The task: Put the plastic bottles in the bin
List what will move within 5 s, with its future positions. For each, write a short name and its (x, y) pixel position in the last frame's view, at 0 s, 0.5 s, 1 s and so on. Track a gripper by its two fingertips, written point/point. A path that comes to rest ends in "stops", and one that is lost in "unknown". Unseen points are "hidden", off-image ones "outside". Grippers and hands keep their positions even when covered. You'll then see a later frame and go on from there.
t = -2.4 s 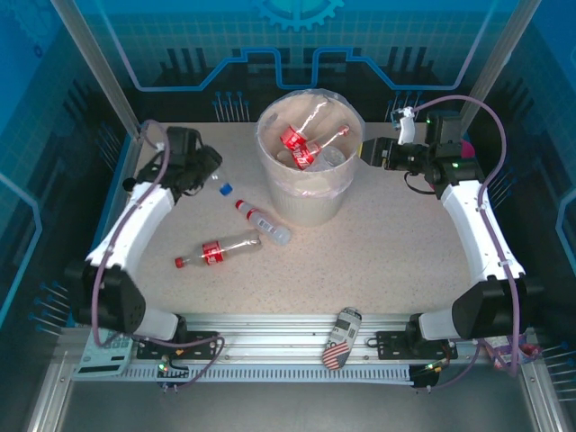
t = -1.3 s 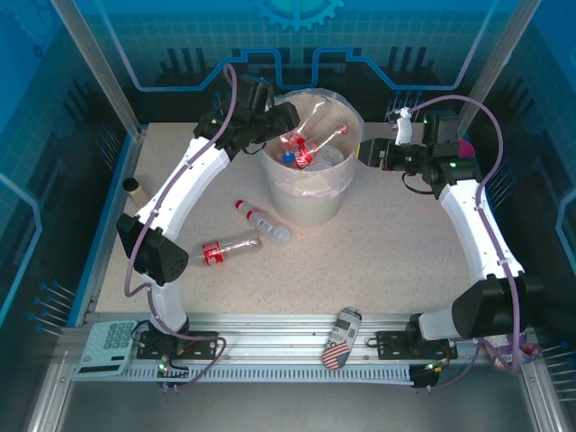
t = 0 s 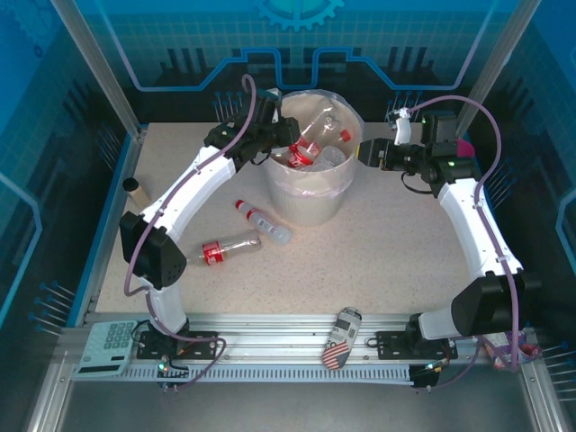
red-label cola bottle: (220, 249) (220, 249) (220, 249) (220, 249) (220, 249) (218, 258) (220, 257) (211, 218) (231, 153) (300, 112) (337, 113)
left gripper: (299, 141)/(296, 123) (279, 167)/(277, 149) (259, 193)/(258, 175) (242, 220)/(244, 202) (251, 249)/(259, 234) (247, 260)/(243, 232) (239, 251)/(222, 238) (226, 205)/(206, 198) (240, 140)/(219, 131) (309, 98)/(286, 89) (350, 100)/(328, 90)
right gripper: (356, 158)/(359, 145) (356, 158)/(359, 145) (356, 158)/(358, 145) (356, 158)/(358, 145) (356, 158)/(359, 146) (359, 159)/(362, 145) (359, 159)/(362, 146) (355, 155)/(357, 142) (353, 152)/(356, 139) (370, 145)/(373, 132) (382, 143)/(387, 131)

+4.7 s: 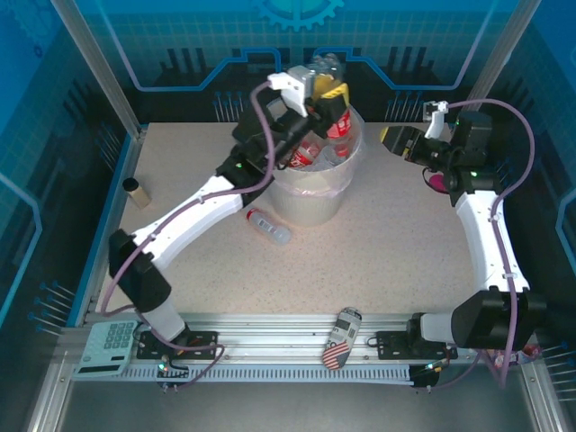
blue-label water bottle: hidden hidden (275, 134) (273, 133) (273, 133) (273, 133) (272, 134) (271, 135) (269, 136) (267, 139) (265, 141)
red-label cola bottle: (335, 106) (338, 117) (341, 127) (344, 129) (344, 130) (343, 131) (328, 128) (310, 126) (293, 123) stops
red-label cola bottle: (307, 127) hidden hidden hidden hidden (302, 129) (302, 131) (302, 134) (302, 136) stops
red-label cola bottle: (313, 144) hidden hidden hidden (304, 144) (303, 143) (302, 144) (300, 146) (298, 147) stops
clear plastic bottle: (325, 162) (323, 163) (321, 164) (318, 163) (317, 163) (317, 163) (314, 163) stops
left gripper: (347, 92)/(322, 83) (352, 106)/(331, 95) (358, 120)/(340, 108) (362, 129)/(343, 110) (360, 117)/(343, 101) (282, 120)/(277, 102) (268, 128)/(265, 111) (274, 135)/(271, 119) (279, 141)/(276, 127) (287, 144)/(284, 130) (298, 143)/(295, 129)
right gripper: (381, 141)/(385, 129) (383, 144)/(388, 132) (386, 147)/(390, 135) (385, 148)/(390, 136) (384, 137)/(388, 125) (367, 101)/(371, 89) (354, 102)/(357, 89) (343, 114)/(345, 100) (333, 124)/(334, 110) (329, 124)/(330, 109) (327, 124)/(327, 109)

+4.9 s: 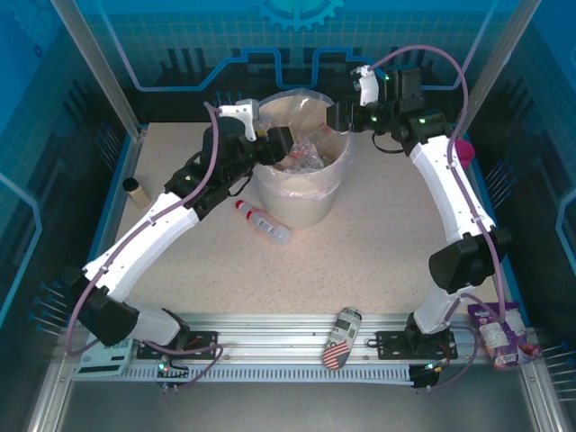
red-capped water bottle with barcode: (265, 223) (265, 223) (265, 223) (265, 223) (265, 223) (264, 225) (259, 224) (236, 179) (269, 154) (305, 147) (309, 147)
left gripper: (292, 146)/(289, 131) (312, 135)/(308, 122) (295, 134)/(291, 119) (234, 154)/(229, 139) (241, 205)/(248, 192) (243, 218)/(253, 203) (238, 219)/(248, 205) (216, 169)/(223, 155) (262, 137)/(267, 124) (308, 126)/(311, 113) (313, 126)/(316, 112)
right gripper: (327, 123)/(327, 108) (327, 127)/(328, 112) (334, 129)/(335, 114) (352, 146)/(354, 131) (373, 175)/(376, 161) (374, 185)/(377, 170) (374, 185)/(377, 171) (366, 187)/(367, 174) (334, 176)/(339, 159) (310, 163)/(320, 145) (308, 156)/(320, 139)

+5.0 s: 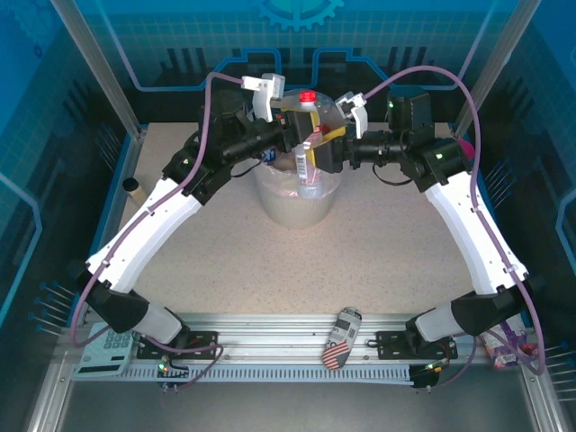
blue-label water bottle: (264, 144) (264, 144) (264, 144) (266, 144) (274, 141) (283, 137) (284, 138) (284, 138) (283, 137) stops
red-label cola bottle: (287, 129) (287, 129) (287, 129) (287, 127) (293, 123) (301, 121) stops
red-capped water bottle with barcode: (309, 147) (339, 129) (362, 109) (344, 103) (323, 117) (325, 119) (325, 123) (327, 128) (326, 132) (326, 136) (325, 138)
white bin with plastic liner: (299, 158) (299, 158) (299, 158) (300, 159) (306, 160) (313, 161) stops
left gripper: (313, 126)/(316, 112) (283, 115)/(272, 104) (258, 116)/(241, 105) (262, 144)/(256, 127) (267, 141)/(262, 125) (273, 135)/(268, 118) (278, 133)/(273, 116) (280, 128)/(274, 110) (291, 125)/(286, 108) (304, 122)/(299, 105) (308, 120)/(303, 103)
right gripper: (308, 156)/(320, 139) (335, 137)/(341, 123) (355, 116)/(357, 104) (339, 106)/(341, 94) (319, 118)/(320, 103) (322, 127)/(323, 110) (325, 137)/(326, 120) (336, 139)/(335, 122) (331, 143)/(330, 126) (325, 147)/(323, 130) (324, 136)/(323, 119)

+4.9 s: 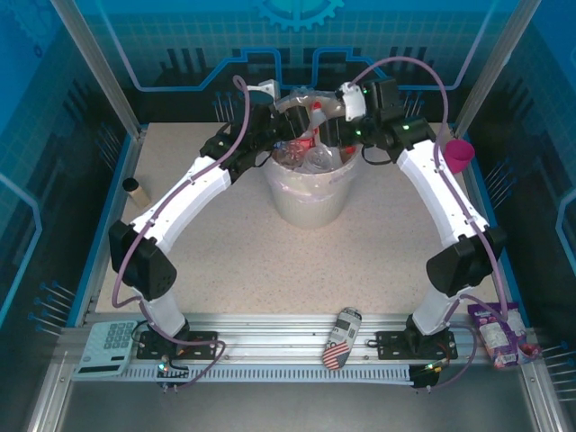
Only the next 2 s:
left gripper: (309, 124)/(304, 109) (286, 137)/(282, 119) (224, 210)/(221, 191) (220, 214)/(219, 198) (221, 218)/(220, 202)
right gripper: (320, 141)/(320, 125) (342, 148)/(342, 132) (378, 211)/(380, 195) (373, 218)/(374, 202) (369, 221)/(369, 205)

